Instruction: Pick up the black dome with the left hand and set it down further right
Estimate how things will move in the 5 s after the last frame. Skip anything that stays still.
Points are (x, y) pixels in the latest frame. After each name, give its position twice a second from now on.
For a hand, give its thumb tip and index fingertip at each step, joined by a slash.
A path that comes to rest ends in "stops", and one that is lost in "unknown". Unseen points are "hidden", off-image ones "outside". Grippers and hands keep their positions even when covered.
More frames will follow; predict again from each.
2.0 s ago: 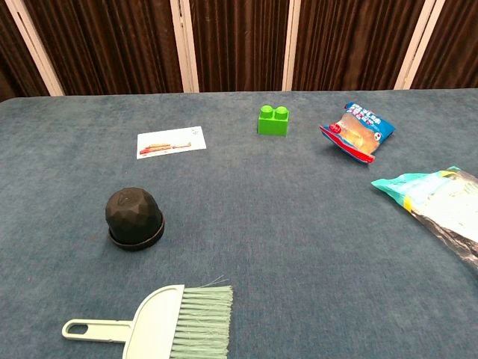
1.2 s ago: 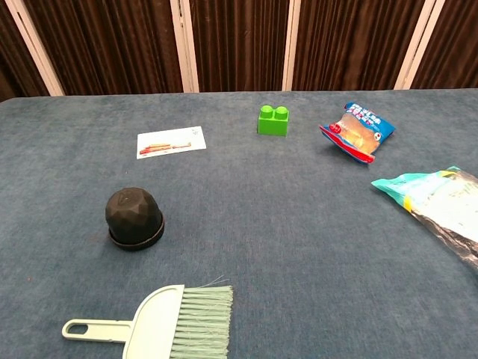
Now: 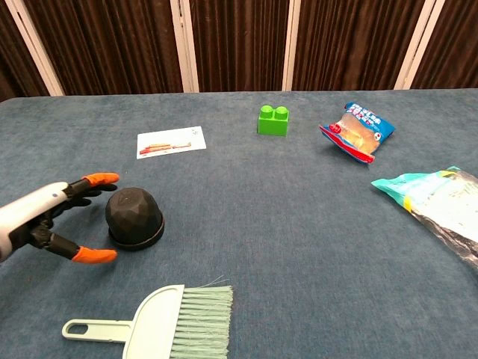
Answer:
black faceted dome: (134, 215) (134, 215) (135, 217) (125, 197) (109, 137) (87, 111) (84, 156) (52, 104) (45, 33) (32, 39) (40, 108)
round black tray: (137, 227) (137, 227) (138, 228) (130, 208) (118, 151) (99, 128) (92, 170) (64, 121) (59, 43) (46, 54) (53, 126)
left robot hand: (115, 255)/(117, 177) (134, 261)/(136, 182) (141, 256)/(143, 178) (133, 229)/(133, 154) (121, 170)/(121, 95) (101, 144)/(101, 76) (93, 186)/(97, 125) (64, 140)/(72, 73) (60, 50)/(68, 21) (45, 65)/(55, 22) (53, 141)/(63, 81)

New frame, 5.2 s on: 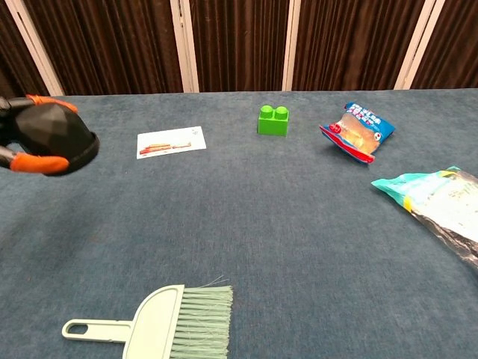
black faceted dome: (54, 135) (91, 169) (113, 185) (121, 192) (122, 192) (125, 195) (131, 188) (137, 171) (180, 178) (219, 196) (217, 192)
round black tray: (65, 151) (98, 183) (119, 197) (127, 205) (129, 207) (129, 209) (130, 210) stops
left robot hand: (67, 164)/(76, 110) (101, 197)/(105, 146) (123, 209)/(124, 161) (127, 216)/(135, 166) (124, 211)/(133, 163) (122, 203)/(130, 154) (125, 189)/(133, 140) (131, 173)/(140, 125) (178, 180)/(182, 135) (211, 200)/(218, 150) (170, 193)/(180, 113)

